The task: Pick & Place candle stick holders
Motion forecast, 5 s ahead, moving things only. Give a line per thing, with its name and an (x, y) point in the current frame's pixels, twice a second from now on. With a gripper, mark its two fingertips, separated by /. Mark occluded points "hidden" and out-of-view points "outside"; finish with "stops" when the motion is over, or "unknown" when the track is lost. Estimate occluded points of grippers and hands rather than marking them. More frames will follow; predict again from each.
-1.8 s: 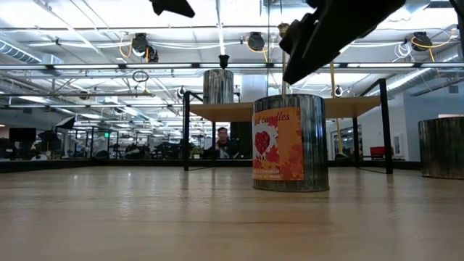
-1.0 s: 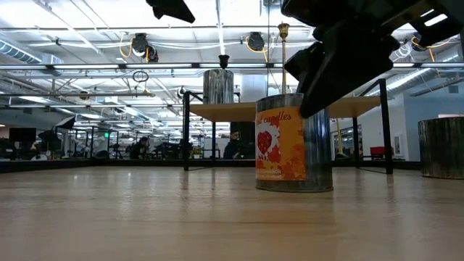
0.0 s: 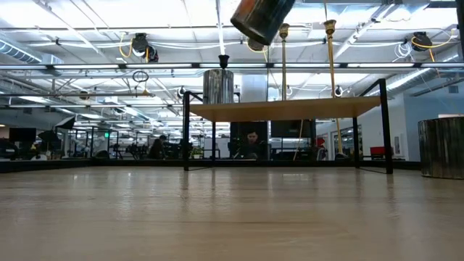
silver candle jar with orange label: (264, 11) (281, 51) (290, 74) (290, 84) stops
robot's left gripper: outside outside outside (174, 7)/(174, 7) (175, 20)/(175, 20) (175, 21)/(175, 20) (174, 22)/(173, 21) (170, 12)/(169, 11) stops
robot's right gripper: outside (278, 33)/(278, 33) (289, 57)/(289, 57) (288, 63)/(288, 63) (282, 60)/(283, 60) (274, 53)/(276, 54) (293, 24)/(293, 29) (384, 40)/(382, 48) (457, 94)/(456, 95) (459, 114)/(459, 113) (452, 117)/(452, 117)

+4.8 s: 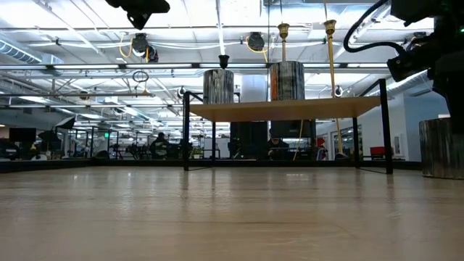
silver candle jar with orange label: (450, 148) (447, 136) (406, 103) (364, 70) (339, 54) (339, 65) (339, 75) (340, 80) (343, 80) stops
robot's left gripper: (169, 10)/(168, 9) (170, 13)/(169, 11) (170, 13)/(169, 11) (170, 13)/(169, 11) (169, 15)/(168, 14) (168, 17)/(167, 15) (168, 17)/(167, 15) (168, 17)/(167, 15) (168, 17)/(167, 15) (168, 16)/(168, 14) outside
robot's right gripper: (460, 117)/(459, 117) (447, 105)/(447, 105) (345, 1)/(345, 2) (336, 8)/(336, 8) (336, 38)/(336, 38) (338, 58)/(338, 58) (334, 62)/(334, 62) (331, 62)/(333, 64) (336, 62)/(338, 64) (335, 49)/(338, 51) (327, 2)/(327, 8)

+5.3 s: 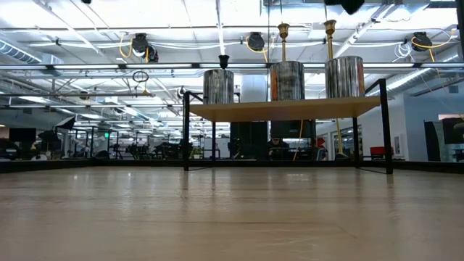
robot's left gripper: outside outside (113, 38)/(112, 38) (115, 49)/(114, 49) (112, 47)/(111, 46) (112, 52)/(111, 51) (111, 45)/(109, 44) (112, 67)/(111, 67) stops
robot's right gripper: outside outside/(354, 2) (379, 13)/(372, 18) (383, 34)/(376, 38) (378, 54)/(372, 57) stops

